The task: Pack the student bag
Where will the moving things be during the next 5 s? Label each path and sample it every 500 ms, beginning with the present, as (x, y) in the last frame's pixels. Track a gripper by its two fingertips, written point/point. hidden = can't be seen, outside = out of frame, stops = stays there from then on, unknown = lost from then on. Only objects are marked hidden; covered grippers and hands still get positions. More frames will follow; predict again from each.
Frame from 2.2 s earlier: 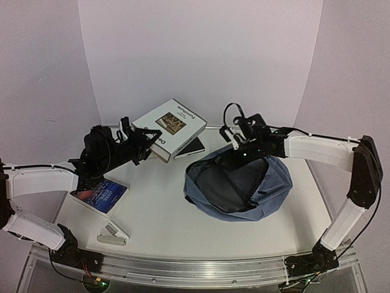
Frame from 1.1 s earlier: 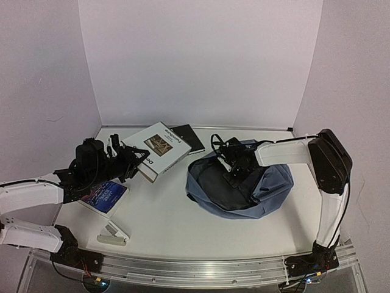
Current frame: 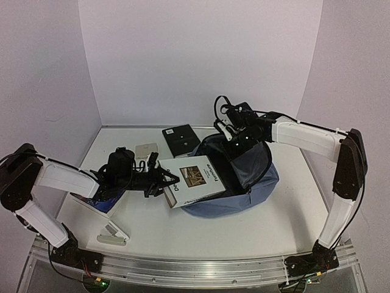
white Decorate Furniture book: (191, 181) (207, 170) (218, 166) (222, 168) (225, 170) (229, 171) (231, 171) (238, 171) (254, 171) stops
blue backpack: (228, 178) (221, 179) (222, 177) (222, 177) (222, 177) (221, 177) (222, 177) (228, 177) (247, 179) stops
robot's left gripper: (175, 184)/(178, 179) (192, 174)/(195, 168) (210, 167)/(212, 160) (209, 172)/(211, 166) (219, 172)/(222, 166) (210, 182)/(221, 171) (208, 178)/(215, 172) (208, 177)/(222, 169) (181, 155)/(201, 146) (137, 173)/(160, 166) (109, 199)/(133, 200)
robot's right gripper: (224, 154)/(225, 154) (221, 154)/(221, 153) (221, 152)/(221, 152) (224, 150)/(224, 150) (221, 150)/(222, 150) (223, 148)/(223, 148) (222, 150)/(222, 150) (228, 153)/(228, 153) (243, 166)/(243, 166) (238, 166)/(250, 165) (232, 163)/(246, 163)

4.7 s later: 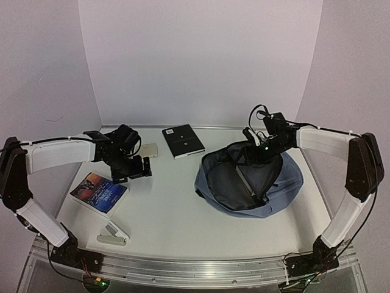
Jane Eyre book: (99, 194) (99, 194) (99, 194) (106, 193) (114, 192) (121, 191) (122, 191) (122, 191) (122, 191) (132, 188) (146, 183)
robot's left gripper: (127, 180)/(151, 175) (106, 205)/(130, 208) (106, 209)/(122, 212) (109, 207)/(111, 208) (127, 194)/(128, 195) (142, 181)/(164, 183) (105, 175)/(126, 171) (113, 183)/(134, 175) (100, 184)/(119, 170) (90, 202)/(106, 186) (121, 194)/(138, 179)
robot's right gripper: (235, 163)/(250, 162) (232, 162)/(244, 163) (232, 159)/(242, 160) (232, 158)/(242, 160) (232, 158)/(242, 160) (232, 158)/(242, 160) (219, 172)/(228, 169) (210, 192)/(219, 187) (200, 203)/(210, 196) (200, 202)/(210, 195) (199, 200)/(210, 193)

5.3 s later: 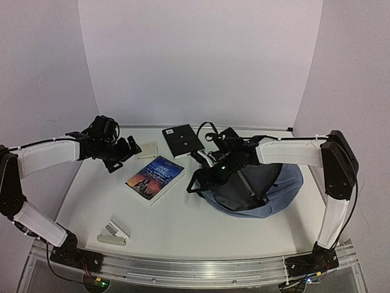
Jane Eyre book: (155, 179) (159, 181) (164, 183) (166, 183) (167, 183) (168, 181) (170, 179) (172, 175) (175, 178) (179, 190) (177, 189)
robot's left gripper: (122, 165)/(141, 151) (129, 171)/(146, 162) (146, 180)/(158, 175) (147, 185)/(161, 180) (150, 184)/(161, 178) (151, 183)/(161, 177) (147, 182)/(164, 173) (134, 152)/(151, 141) (141, 182)/(155, 168) (148, 185)/(160, 172) (154, 185)/(160, 173)
robot's right gripper: (188, 191)/(203, 187) (170, 185)/(187, 186) (169, 187)/(184, 190) (175, 185)/(184, 187) (177, 182)/(182, 184) (174, 181)/(182, 186) (177, 179)/(178, 180) (178, 166)/(179, 167) (189, 177)/(189, 178) (186, 185)/(187, 185) (185, 184)/(185, 184)

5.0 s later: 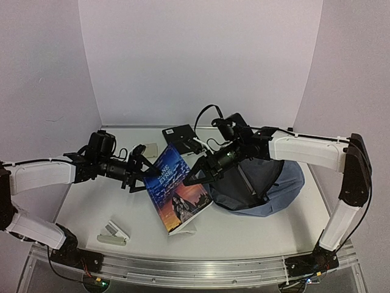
Jane Eyre book: (177, 189) (175, 185) (169, 169) (157, 138) (151, 119) (153, 119) (162, 122) (178, 128) (186, 135) (183, 145) (174, 155)
robot's left gripper: (154, 185)/(161, 173) (151, 174)/(153, 170) (145, 160)/(148, 156) (128, 131)/(131, 126) (128, 118)/(129, 113) (130, 124)/(129, 119) (137, 127)/(137, 122) (149, 146)/(158, 131) (159, 152)/(162, 143) (166, 147)/(165, 144) (158, 159)/(159, 155)
robot's right gripper: (185, 184)/(185, 184) (186, 179)/(187, 180) (206, 124)/(215, 136) (187, 137)/(196, 151) (167, 145)/(177, 159) (171, 126)/(176, 139) (182, 124)/(183, 131) (201, 129)/(201, 133) (211, 136)/(211, 140) (207, 144)/(207, 148) (214, 147)/(222, 148)

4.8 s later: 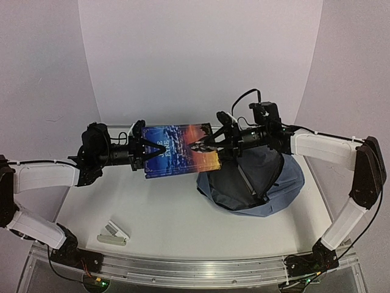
white Decorate Furniture book: (256, 173) (256, 173) (256, 173) (256, 172) (253, 172) (244, 173) (243, 175) stops
blue backpack: (250, 178) (250, 178) (250, 178) (249, 177) (244, 177) (232, 178) (227, 180) stops
Jane Eyre book: (181, 151) (168, 160) (166, 161) (165, 160) (168, 163) (179, 172) (208, 174) (223, 171) (222, 174) (229, 173) (234, 172)
robot's left gripper: (164, 152)/(164, 148) (154, 161)/(155, 157) (153, 163)/(154, 159) (151, 161)/(152, 157) (152, 163)/(153, 159) (167, 176)/(168, 172) (194, 175)/(196, 171) (213, 171)/(214, 167) (201, 182)/(210, 170) (216, 176)/(219, 172) (205, 180)/(216, 171)
robot's right gripper: (206, 143)/(208, 151) (230, 160)/(241, 155) (238, 176)/(249, 167) (246, 172)/(247, 172) (240, 162)/(240, 162) (230, 157)/(231, 157) (227, 158)/(227, 158) stops

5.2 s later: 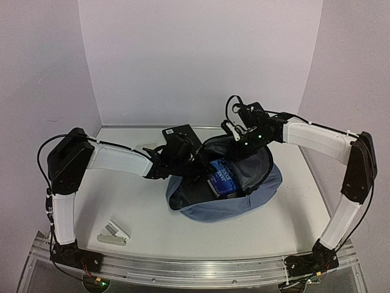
white Decorate Furniture book: (242, 176) (243, 175) (245, 174) (248, 174) (251, 173) (254, 172) (258, 171) stops
blue backpack: (226, 180) (227, 179) (229, 178) (233, 178) (237, 178) (243, 177) (248, 177) (253, 176) stops
Jane Eyre book: (233, 173) (233, 173) (235, 172) (242, 170) (249, 168) (253, 167) (256, 167) stops
robot's left gripper: (209, 177)/(216, 171) (230, 171)/(235, 166) (206, 180)/(217, 173) (224, 179)/(229, 176) (215, 174)/(229, 170) (166, 147)/(186, 142) (176, 138)/(196, 142) (173, 149)/(190, 154) (166, 158)/(181, 162) (163, 160)/(178, 156) (166, 156)/(178, 148)
robot's right gripper: (226, 158)/(226, 158) (233, 152)/(234, 152) (234, 154)/(234, 153) (236, 157)/(236, 156) (242, 158)/(242, 158) (253, 163)/(260, 161) (248, 161)/(260, 158) (241, 150)/(253, 148) (206, 131)/(219, 131) (198, 142)/(210, 143) (194, 148)/(203, 149)

